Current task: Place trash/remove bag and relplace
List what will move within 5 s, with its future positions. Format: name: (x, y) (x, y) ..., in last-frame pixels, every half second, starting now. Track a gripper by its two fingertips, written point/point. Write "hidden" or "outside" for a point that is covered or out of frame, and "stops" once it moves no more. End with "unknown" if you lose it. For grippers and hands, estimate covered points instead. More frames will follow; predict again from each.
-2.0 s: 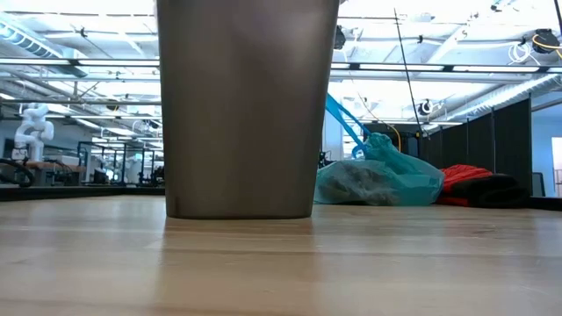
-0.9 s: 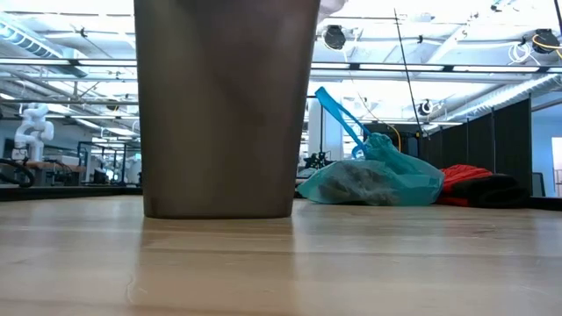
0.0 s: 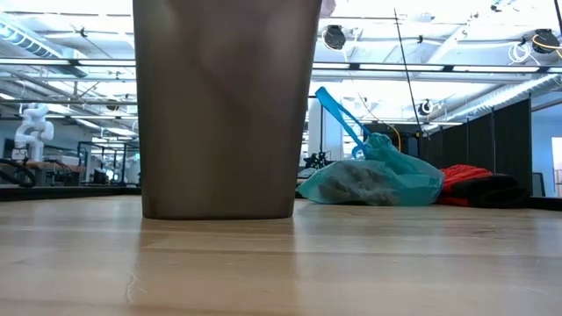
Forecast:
dark grey trash bin: (222, 104) (222, 104) (207, 105) (197, 106) (190, 106) (206, 108) (221, 109) stops
pink bin liner with blue rim: (263, 0) (263, 0) (252, 0) (245, 0) (235, 0) hidden hidden (260, 0) stops
robot's left gripper: (206, 11)/(206, 11) (238, 38)/(238, 38) (243, 53)/(243, 53) outside (169, 37)/(169, 37) (166, 41)/(166, 41) (168, 17)/(168, 17) outside outside outside outside
robot's right gripper: outside outside outside outside outside outside (208, 35)/(208, 35) (210, 52)/(210, 52) (212, 28)/(212, 34) (216, 27)/(218, 37) outside/(222, 12)

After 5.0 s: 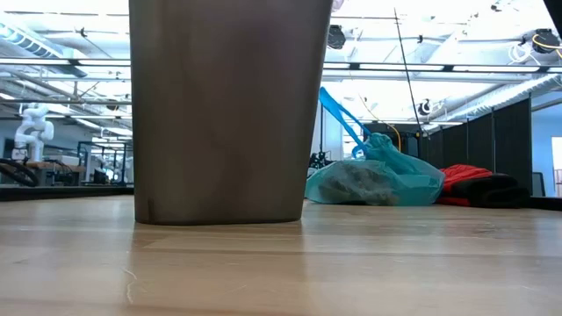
pink bin liner with blue rim: (263, 0) (262, 0) hidden hidden hidden (215, 0) stops
robot's left gripper: outside outside outside outside outside outside outside (123, 3)/(123, 3) outside outside (155, 9)/(151, 1)
robot's right gripper: outside/(222, 12) outside (267, 27)/(271, 43) outside/(273, 7) (264, 23)/(272, 41) (283, 39)/(283, 40) (284, 64)/(284, 64) (282, 74)/(282, 74) (280, 71)/(280, 71) stops

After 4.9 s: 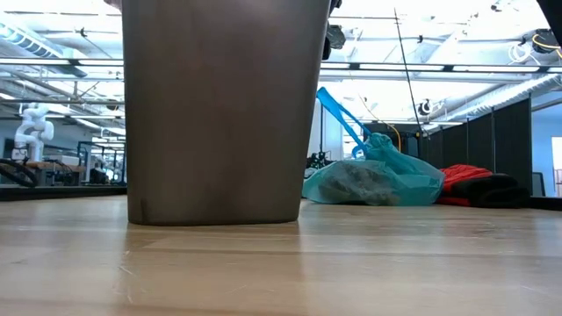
pink bin liner with blue rim: (213, 0) (206, 2) (206, 4) (206, 7) (206, 7) (218, 11) (218, 12) hidden hidden hidden hidden
robot's left gripper: (155, 4)/outside (144, 26)/(144, 26) (147, 47)/(147, 47) (146, 62)/(146, 62) (149, 61)/(149, 61) (146, 68)/(146, 68) (140, 92)/(140, 92) (140, 39)/(140, 39) outside (158, 9)/(157, 5) (158, 43)/(158, 43)
robot's right gripper: (279, 69)/(279, 69) (279, 69)/(279, 69) (280, 69)/(281, 69) (277, 70)/(277, 70) (281, 80)/(281, 80) (292, 100)/(292, 100) stops

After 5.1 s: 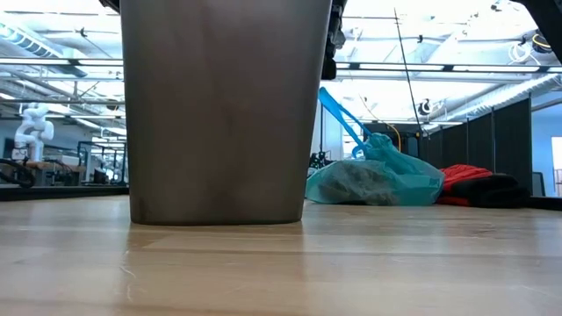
dark grey trash bin: (221, 107) (221, 107) (230, 108) (235, 109) (227, 109) (205, 109) (193, 109) (198, 110) (203, 111) stops
pink bin liner with blue rim: hidden hidden (220, 19) (217, 21) (210, 22) (197, 22) (192, 23) (195, 24) (192, 21) stops
robot's left gripper: (159, 40)/(159, 40) (155, 75)/(155, 75) (151, 74)/(151, 74) (143, 102)/(143, 102) (142, 75)/(142, 75) (130, 70)/(130, 70) (131, 67)/(131, 67) (125, 56)/(125, 56) (118, 47)/(113, 45) (115, 27)/(106, 21) outside
robot's right gripper: (296, 99)/(296, 99) (295, 99)/(295, 99) (294, 99)/(294, 99) (292, 98)/(292, 98) (293, 99)/(293, 99) (294, 112)/(294, 112) (299, 115)/(299, 115) (312, 83)/(312, 83) (319, 83)/(323, 82) (333, 84)/(335, 81) (346, 17)/(343, 22)

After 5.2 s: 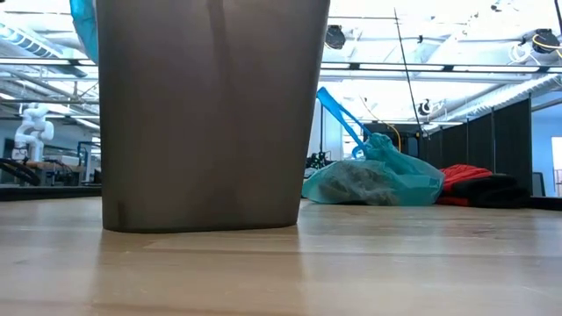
dark grey trash bin: (206, 111) (206, 111) (213, 110) (220, 110) (223, 110) (234, 111) (234, 111) (234, 111) (230, 110) (226, 110) (226, 110)
pink bin liner with blue rim: (193, 18) (193, 18) (198, 17) (206, 15) (211, 13) (220, 11) (217, 11) (217, 11) (216, 14) (212, 17) (215, 19)
robot's left gripper: outside outside outside outside outside outside outside outside outside (98, 19)/(98, 19) (104, 47)/(90, 44)
robot's right gripper: outside outside outside outside outside outside outside outside (352, 39)/(352, 39) (349, 43)/(349, 43) (359, 45)/(356, 48)

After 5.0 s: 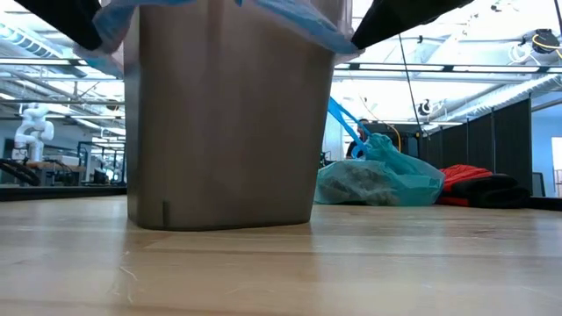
dark grey trash bin: (226, 110) (226, 110) (225, 110) (225, 110) (225, 110) (225, 110) (225, 110) (225, 110) (223, 110) (215, 110) (206, 111)
pink bin liner with blue rim: (215, 19) (199, 19) (191, 18) (190, 18) (194, 18) (199, 18) (204, 19) (204, 19) (204, 20) (207, 22) (209, 25)
robot's left gripper: (104, 47)/(90, 44) (6, 9)/outside outside outside outside outside (143, 10)/(143, 9) (128, 35)/(128, 35) (121, 64)/(121, 64) (124, 88)/(124, 88) (124, 100)/(124, 100)
robot's right gripper: (359, 45)/(356, 48) (388, 9)/(374, 22) outside outside outside outside outside (332, 31)/(332, 31) (299, 43)/(299, 43) (292, 96)/(292, 96) (321, 106)/(321, 106)

